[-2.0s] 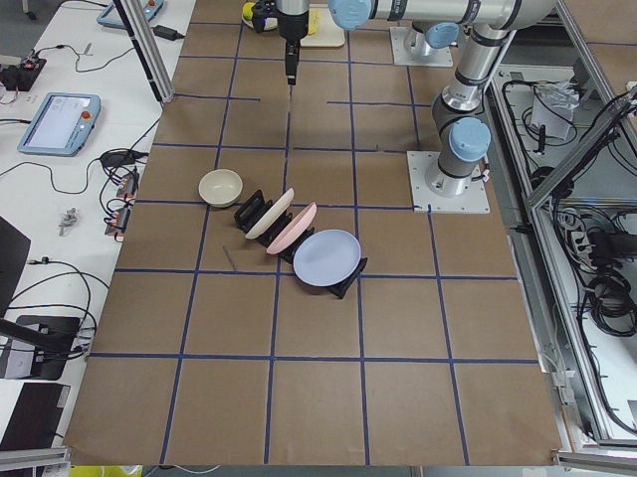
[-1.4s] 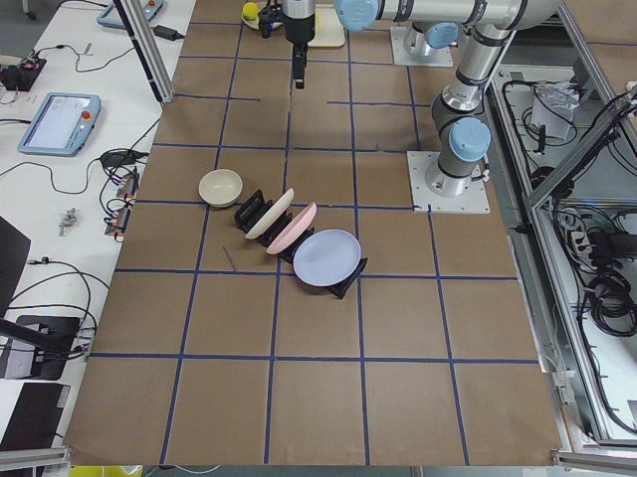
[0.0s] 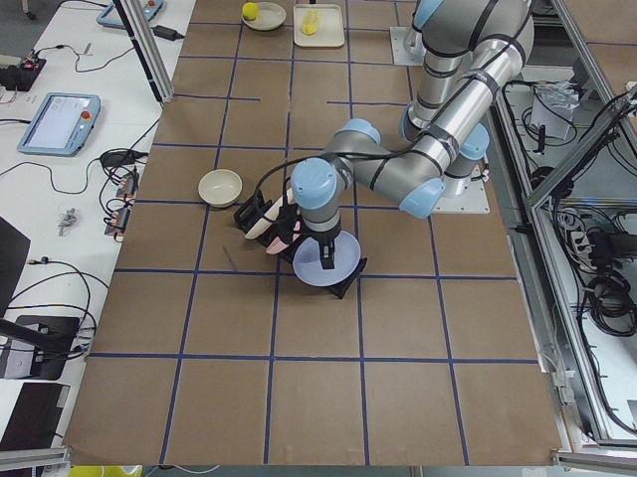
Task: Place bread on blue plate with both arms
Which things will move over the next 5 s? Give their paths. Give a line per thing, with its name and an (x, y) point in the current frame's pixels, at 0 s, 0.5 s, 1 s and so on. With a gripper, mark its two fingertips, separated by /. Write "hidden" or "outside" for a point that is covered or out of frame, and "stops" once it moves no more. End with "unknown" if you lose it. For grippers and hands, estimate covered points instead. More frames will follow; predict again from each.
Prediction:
blue plate: (326, 257) (326, 257) (326, 257) (326, 257) (326, 257) (326, 257) (328, 257) (336, 248) (348, 232) (348, 195) (333, 159)
yellow bread: (311, 22) (311, 22) (311, 22) (311, 22) (311, 22) (311, 22) (311, 23) (314, 18) (318, 7) (318, 2) (318, 0)
robot's left gripper: (331, 261)/(329, 229) (317, 295)/(319, 264) (312, 301)/(313, 271) (318, 294)/(319, 268) (320, 288)/(320, 272) (319, 283)/(319, 276) (320, 284)/(320, 280) (325, 280)/(325, 277) (336, 260)/(335, 257) (349, 218)/(348, 215) (327, 174)/(326, 171)
robot's right gripper: (313, 6)/outside (299, 13)/(293, 1) (301, 18)/(288, 9) (305, 18)/(289, 10) (315, 24)/(299, 18) (323, 26)/(307, 21) (320, 30)/(308, 26) (311, 23)/(309, 22) (317, 13)/(315, 11) (322, 4)/(320, 3) outside

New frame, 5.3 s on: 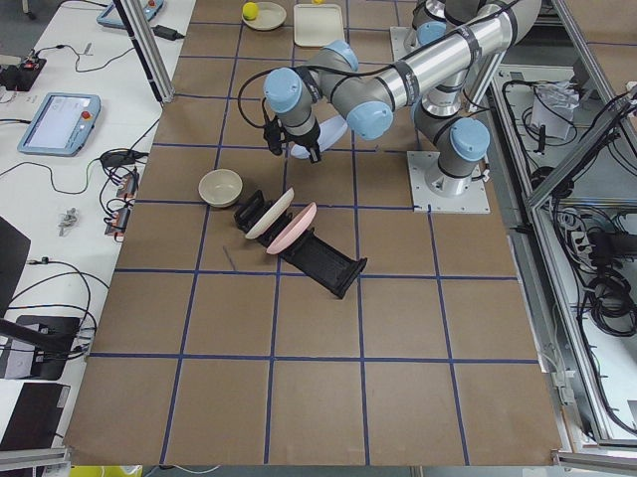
blue plate: (320, 137) (304, 115) (289, 92) (287, 91) (288, 96) stops
yellow bread: (318, 0) (317, 6) (315, 12) (306, 25) hidden hidden (288, 103) stops
robot's left gripper: (314, 148)/(313, 146) (297, 117)/(297, 114) (288, 101)/(287, 99) (289, 102)/(288, 100) (286, 116)/(284, 106) (288, 131)/(280, 108) (298, 111)/(292, 90) (303, 85)/(301, 66) (303, 80)/(301, 60) (316, 88)/(312, 67) (313, 90)/(310, 70)
robot's right gripper: outside (325, 2)/(323, 0) (317, 17)/(315, 15) (302, 37)/(301, 35) (286, 62)/(284, 61) (285, 80)/(284, 78) (282, 87)/(275, 77) (282, 77)/(272, 64) (296, 35)/(286, 23) (312, 7)/outside (313, 10)/outside

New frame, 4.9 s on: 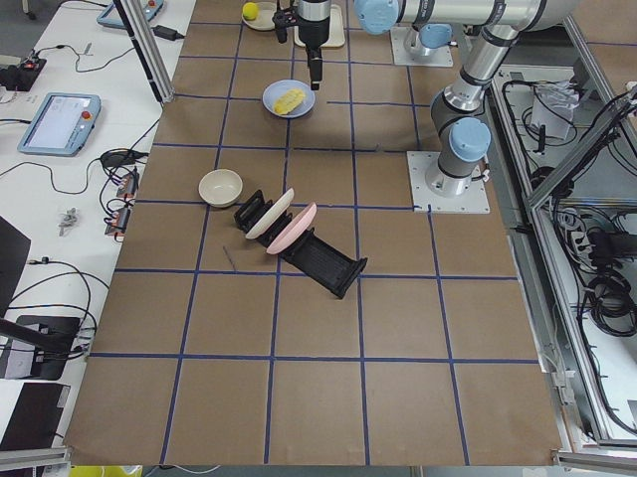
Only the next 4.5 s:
robot's left gripper: (314, 90)/(311, 70) (312, 87)/(310, 67) (310, 86)/(309, 67) (310, 86)/(308, 66) (310, 86)/(308, 66) (310, 86)/(308, 67) (308, 85)/(307, 65) (303, 83)/(302, 63) stops
robot's right gripper: (314, 10)/outside (313, 10)/outside (314, 8)/outside outside outside outside outside outside outside (314, 1)/outside

